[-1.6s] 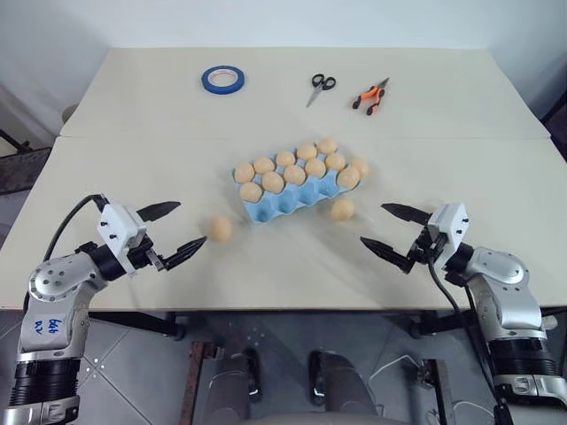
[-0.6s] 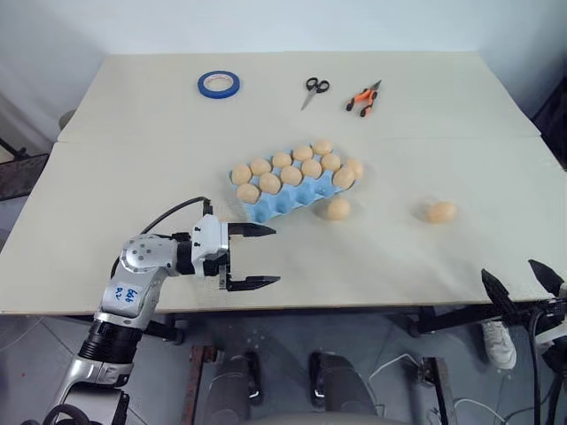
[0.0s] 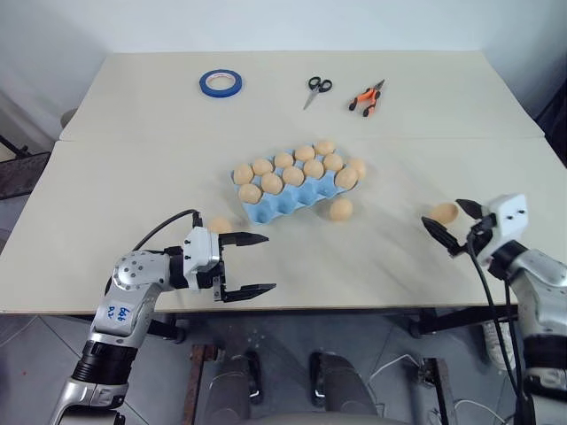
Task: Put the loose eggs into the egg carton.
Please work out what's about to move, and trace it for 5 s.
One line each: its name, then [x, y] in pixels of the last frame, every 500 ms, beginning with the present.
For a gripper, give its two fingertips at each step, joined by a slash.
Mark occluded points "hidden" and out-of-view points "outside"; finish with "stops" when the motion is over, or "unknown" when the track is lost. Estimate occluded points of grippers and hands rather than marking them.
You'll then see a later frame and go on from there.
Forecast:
brown egg: [444, 213] [437, 213] [430, 212] [398, 195] [353, 171] [329, 174] [331, 183] [327, 183] [327, 183] [322, 182] [318, 182]
brown egg: [356, 168] [357, 168] [359, 168] hidden hidden hidden [382, 162] [388, 153] [391, 152] [381, 153] [371, 155]
left gripper: [269, 239]/[276, 285] [266, 237]/[276, 283] [262, 236]/[275, 282] [245, 222]/[263, 263] [221, 205]/[246, 239] [201, 205]/[229, 237] [212, 208]/[237, 243] [250, 215]/[264, 254] [242, 212]/[258, 249] [219, 207]/[243, 242] [214, 201]/[239, 234]
right gripper: [455, 200]/[421, 217] [450, 198]/[417, 218] [445, 196]/[413, 219] [401, 179]/[376, 199] [348, 158]/[331, 176] [334, 152]/[308, 177] [384, 180]/[358, 207] [452, 232]/[420, 259] [431, 182]/[398, 202] [393, 145]/[368, 157] [377, 142]/[360, 156]

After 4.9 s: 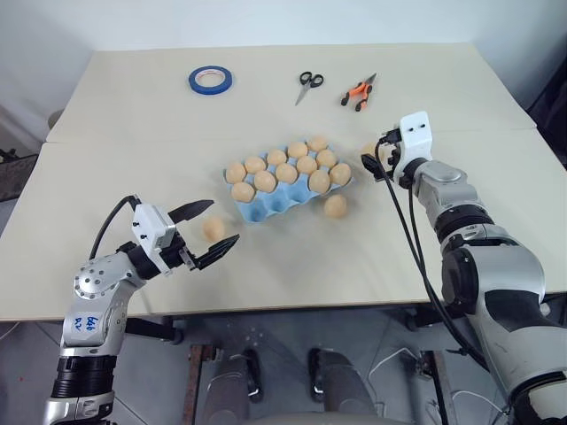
brown egg: [373, 154] [365, 157] [357, 159] [322, 121] [291, 175] [297, 189] [298, 189] stops
brown egg: [335, 206] [333, 206] [330, 205] [329, 205] [330, 206] [333, 207] [335, 207] [336, 207] [338, 208] [322, 204] [286, 192]
left gripper: [214, 201]/[239, 235] [211, 199]/[237, 233] [207, 197]/[234, 231] [188, 204]/[217, 236] [190, 205]/[220, 237] [198, 204]/[226, 236] [225, 208]/[246, 243] [237, 212]/[256, 249] [223, 217]/[245, 253] [210, 219]/[235, 253] [186, 224]/[216, 254]
right gripper: [379, 142]/[361, 156] [368, 144]/[353, 158] [356, 146]/[345, 160] [330, 112]/[311, 124] [295, 165]/[279, 179] [303, 167]/[285, 198] [389, 209]/[364, 237] [412, 224]/[386, 250] [344, 196]/[325, 220] [318, 191]/[306, 212] [284, 176]/[271, 203]

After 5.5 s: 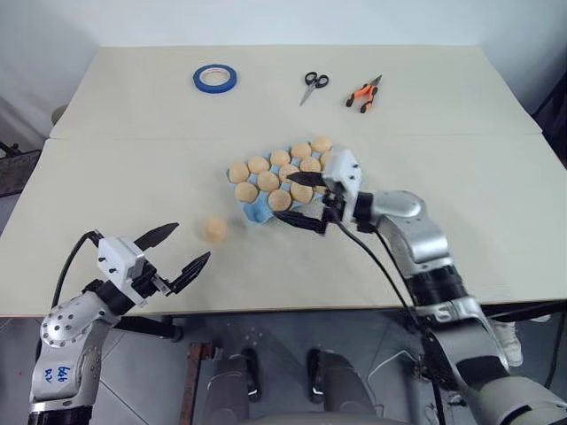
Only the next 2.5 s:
brown egg: [215, 229] [211, 231] [213, 230] [218, 226] [231, 214] [266, 197]
left gripper: [179, 223]/[211, 251] [160, 232]/[190, 262] [135, 251]/[167, 275] [200, 221]/[224, 245] [227, 205]/[245, 220] [262, 187]/[279, 206]
right gripper: [286, 177]/[272, 212] [379, 213]/[363, 251] [365, 216]/[353, 258] [362, 211]/[349, 252] [359, 209]/[345, 249] [360, 214]/[345, 254]

